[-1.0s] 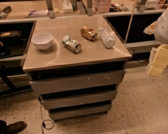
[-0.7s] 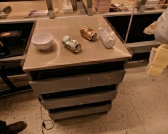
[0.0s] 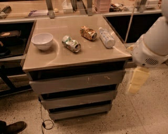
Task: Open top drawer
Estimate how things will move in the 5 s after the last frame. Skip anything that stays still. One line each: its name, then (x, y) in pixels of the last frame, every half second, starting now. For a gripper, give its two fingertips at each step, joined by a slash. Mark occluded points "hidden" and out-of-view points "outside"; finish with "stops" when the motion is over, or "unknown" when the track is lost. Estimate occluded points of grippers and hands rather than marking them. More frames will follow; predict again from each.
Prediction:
grey top drawer: (77, 79) (77, 79) (77, 79) (77, 79) (77, 79) (77, 79) (77, 79) (77, 79) (77, 80) (78, 84) (78, 85)
robot gripper with yellow fingers: (130, 94)/(127, 50) (115, 102)/(114, 62) (110, 104)/(109, 66) (104, 101)/(106, 68) (100, 100)/(104, 69) (99, 99)/(103, 71) (98, 97)/(102, 71) (98, 98)/(101, 72) (99, 101)/(102, 74) (102, 109)/(104, 79) (104, 113)/(105, 79)

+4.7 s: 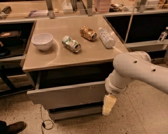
grey top drawer: (78, 85) (78, 85) (78, 85) (78, 86) (78, 86) (79, 90) (79, 94) (79, 96) (80, 99) (80, 101) (80, 102)
robot gripper with yellow fingers: (105, 114)/(106, 81) (103, 112)/(104, 78) (102, 112)/(103, 79) (101, 114)/(101, 82) (99, 115)/(100, 84) (105, 124)/(103, 88) (107, 128)/(104, 92) (113, 132)/(109, 97) (119, 133)/(113, 102) (124, 133)/(117, 105) (128, 133)/(120, 106)

